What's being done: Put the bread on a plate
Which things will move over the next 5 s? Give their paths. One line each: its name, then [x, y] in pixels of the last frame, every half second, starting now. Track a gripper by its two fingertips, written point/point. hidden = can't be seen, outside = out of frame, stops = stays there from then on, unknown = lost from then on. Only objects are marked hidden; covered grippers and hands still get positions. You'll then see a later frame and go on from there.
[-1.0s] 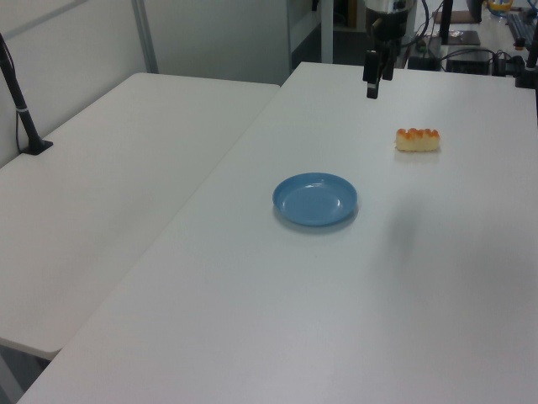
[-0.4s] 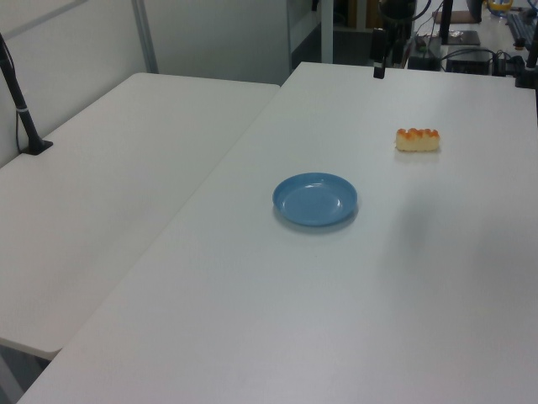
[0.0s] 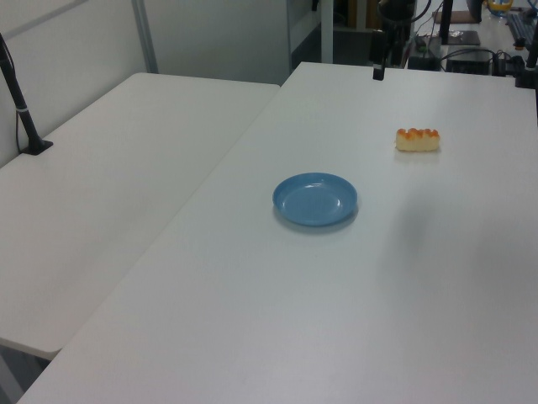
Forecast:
bread roll with orange top: [418, 140] [418, 140] [418, 140] [418, 140] [418, 139] [413, 136] [369, 131] [332, 158] [309, 184] [303, 194] [303, 194]
gripper: [395, 65]/[379, 79] [392, 77]/[377, 92] [387, 96]/[379, 113] [397, 119]/[395, 136] [412, 127]/[414, 144] [418, 138]/[419, 145] [368, 132]/[367, 137] [330, 157]/[325, 164] [313, 181]/[304, 193] [311, 175]/[299, 194] [345, 116]/[330, 132]

